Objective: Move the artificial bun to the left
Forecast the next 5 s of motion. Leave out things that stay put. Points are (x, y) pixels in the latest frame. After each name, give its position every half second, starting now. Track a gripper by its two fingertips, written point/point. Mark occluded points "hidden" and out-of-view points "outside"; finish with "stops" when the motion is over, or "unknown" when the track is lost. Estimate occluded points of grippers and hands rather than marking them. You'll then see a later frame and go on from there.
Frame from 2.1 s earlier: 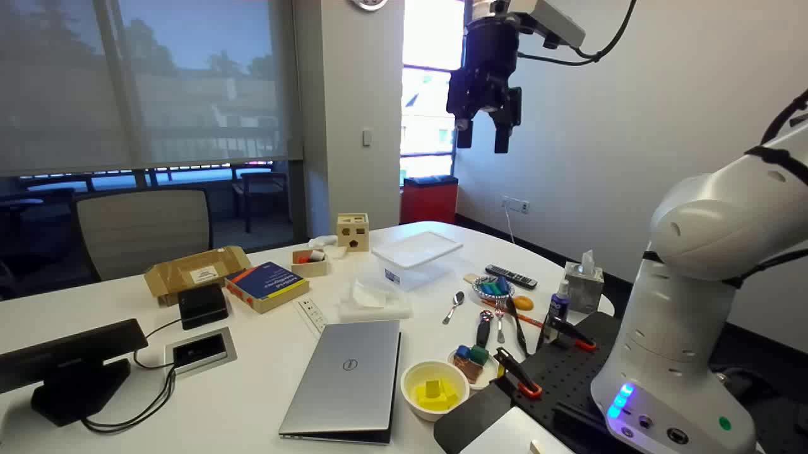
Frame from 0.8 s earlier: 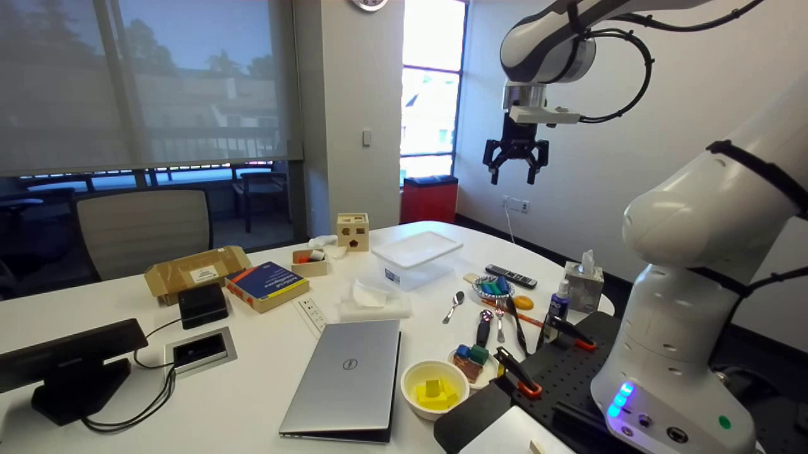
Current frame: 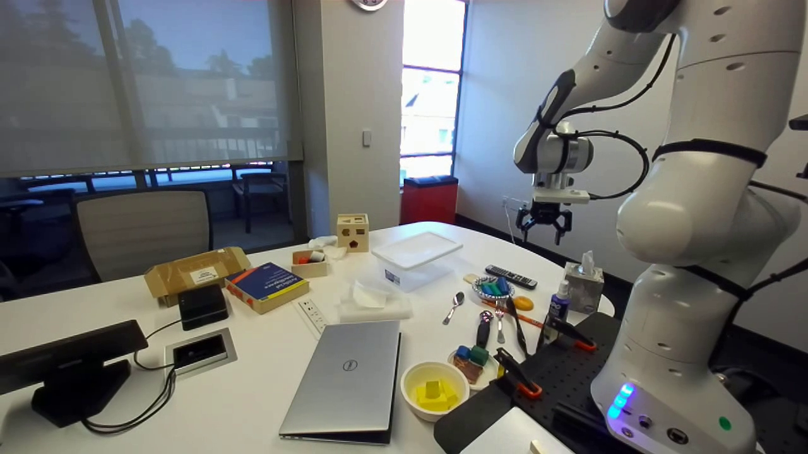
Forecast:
gripper: (555, 243)/(526, 242) (550, 271)/(521, 268) (549, 270)/(521, 267) (547, 272)/(519, 273) (550, 282)/(524, 286) (548, 281)/(527, 290) (539, 288)/(524, 297) (536, 294)/(524, 303) (530, 297)/(520, 306) (528, 298)/(519, 306) (539, 294)/(528, 302)

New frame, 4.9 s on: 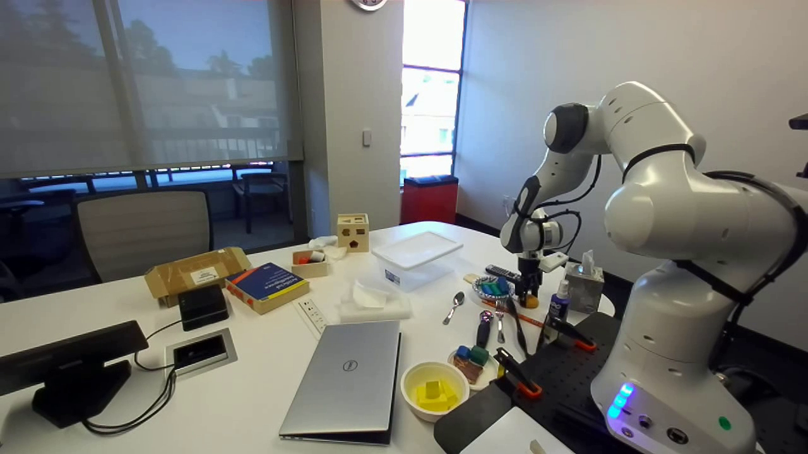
orange artificial bun: (528, 300) (531, 288) (516, 286) (485, 301) (460, 316) (457, 322) (452, 327) (440, 340) (433, 347) (432, 353) (428, 368)
gripper: (534, 297)/(524, 305) (540, 286)/(527, 293) (525, 283)/(509, 289) (494, 299)/(473, 304) (470, 315)/(447, 321) (470, 320)/(446, 326) (467, 322)/(444, 329) (451, 335)/(428, 345) (444, 345)/(420, 354) (445, 343)/(419, 351) (440, 362)/(413, 370)

